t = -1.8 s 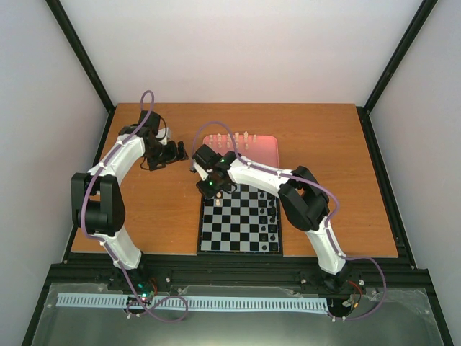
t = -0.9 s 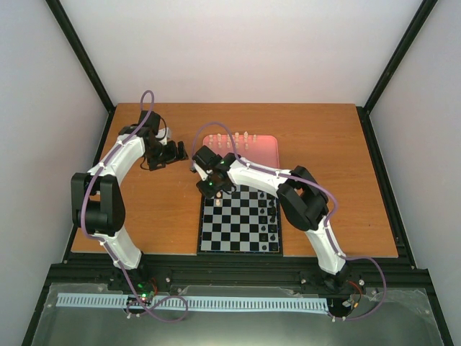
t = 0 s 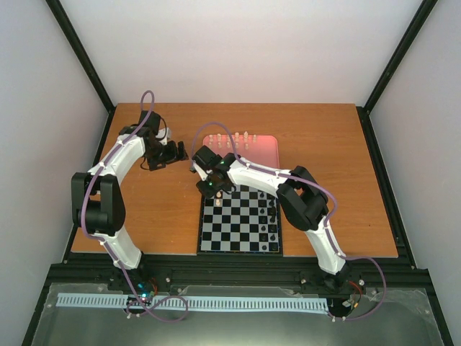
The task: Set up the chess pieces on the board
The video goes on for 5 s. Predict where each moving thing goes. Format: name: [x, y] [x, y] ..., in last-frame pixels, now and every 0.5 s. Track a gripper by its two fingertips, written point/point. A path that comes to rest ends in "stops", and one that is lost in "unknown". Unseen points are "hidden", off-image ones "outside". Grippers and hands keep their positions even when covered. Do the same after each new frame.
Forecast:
robot's right gripper: [205, 192]/[207, 190] [206, 193]/[211, 189] [207, 172]/[216, 165] [250, 134]/[261, 132] [252, 134]/[262, 133] [252, 137]/[261, 136] [252, 138]/[257, 137] [253, 138]/[256, 137] [237, 141]/[239, 141] [207, 190]/[209, 188] [203, 200]/[206, 199]

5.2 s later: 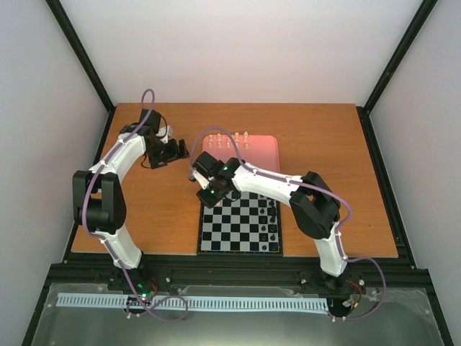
robot's right gripper: [204, 203]/[206, 201] [204, 202]/[206, 200] [206, 201]/[208, 199] [207, 201]/[209, 199] [205, 200]/[208, 198] [206, 202]/[209, 199] [205, 201]/[212, 195] [202, 168]/[220, 158] [244, 125]/[259, 124] [240, 131]/[253, 130] [240, 132]/[252, 131]

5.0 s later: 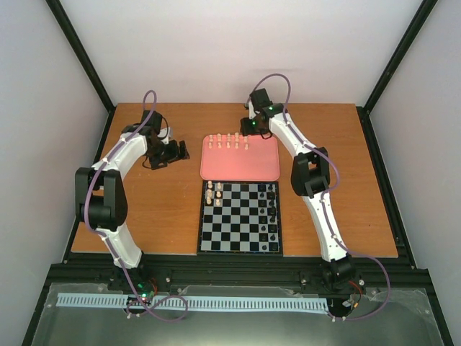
robot's right gripper: [240, 132]/[252, 131] [241, 134]/[251, 133] [241, 134]/[250, 133] [244, 135]/[247, 134] [236, 115]/[239, 114] [214, 181]/[217, 179] [204, 201]/[207, 198] [201, 207]/[204, 204] stops

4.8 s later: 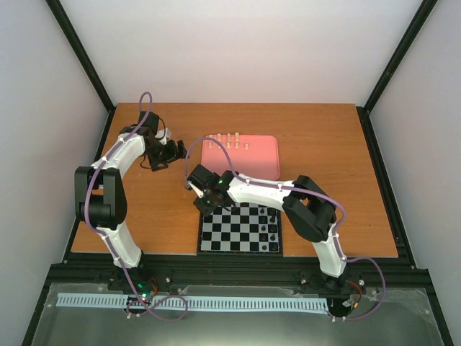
robot's right gripper: [202, 206]/[205, 203] [202, 207]/[205, 203] [203, 210]/[210, 203] [204, 182]/[214, 173] [242, 135]/[253, 133] [243, 139]/[251, 138] [243, 146]/[249, 145] [246, 147]/[247, 147] [221, 168]/[223, 167] [218, 208]/[220, 206] [216, 210]/[217, 209]

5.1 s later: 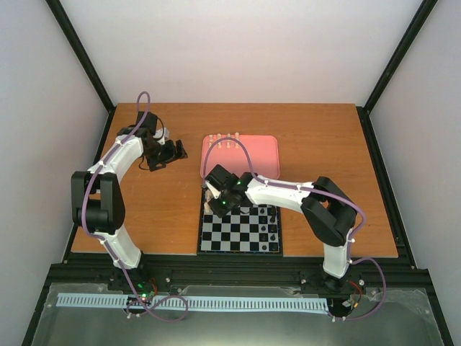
robot's right gripper: [215, 209]/[217, 208] [215, 209]/[217, 208] [215, 209]/[216, 207] [215, 209]/[217, 207] [215, 210]/[220, 206] [215, 202]/[225, 194] [223, 138]/[240, 134] [231, 133]/[246, 131] [230, 137]/[244, 136] [232, 133]/[241, 132] [234, 134]/[239, 134]

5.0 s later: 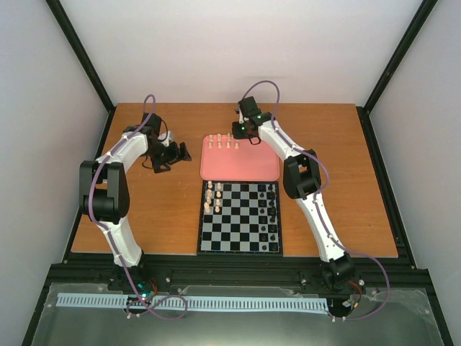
robot's right gripper: [235, 134]/[239, 134] [237, 129]/[239, 129] [217, 155]/[220, 153] [211, 210]/[213, 207] [208, 213]/[210, 211] [207, 217]/[209, 214] [204, 216]/[207, 213] [204, 216]/[206, 214] [203, 216]/[206, 212] [202, 220]/[207, 212] [200, 206]/[210, 194]

